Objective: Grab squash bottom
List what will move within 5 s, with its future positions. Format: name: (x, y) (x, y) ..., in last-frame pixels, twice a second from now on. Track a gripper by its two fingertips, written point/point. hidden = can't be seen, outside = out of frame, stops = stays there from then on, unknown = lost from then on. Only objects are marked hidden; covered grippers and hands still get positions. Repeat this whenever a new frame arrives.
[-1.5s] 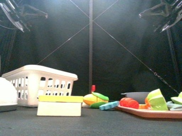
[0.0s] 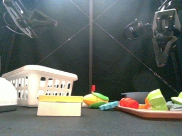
green toy starfruit half: (157, 101) (157, 101) (157, 101) (157, 101) (158, 101) (159, 101) (160, 101) (160, 101) (151, 100) (153, 100) (154, 101)
orange toy squash piece: (151, 102) (151, 102) (151, 102) (151, 102) (151, 102) (151, 102) (152, 102) (154, 101) (157, 101) stops
red ribbed toy food: (129, 103) (129, 103) (129, 103) (129, 103) (129, 103) (130, 103) (130, 103) (132, 103) stops
robot's left gripper: (55, 22)/(54, 20) (54, 24)/(53, 22) (53, 25)/(52, 22) (53, 26)/(52, 23) (53, 26)/(52, 23) (53, 27)/(51, 24) stops
robot's right gripper: (159, 62)/(159, 62) (154, 73)/(154, 75) (151, 80)/(149, 81) (152, 85)/(148, 85) (156, 96)/(151, 92) (157, 99)/(152, 95) (157, 99)/(152, 95) (156, 95)/(151, 91) (142, 73)/(139, 73) (154, 80)/(151, 80) (145, 86)/(148, 84)

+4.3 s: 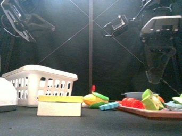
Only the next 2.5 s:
robot's right gripper: (154, 80)/(150, 79) (147, 81)/(148, 81) (142, 90)/(146, 87) (143, 98)/(147, 90) (146, 101)/(149, 94) (141, 91)/(144, 86)

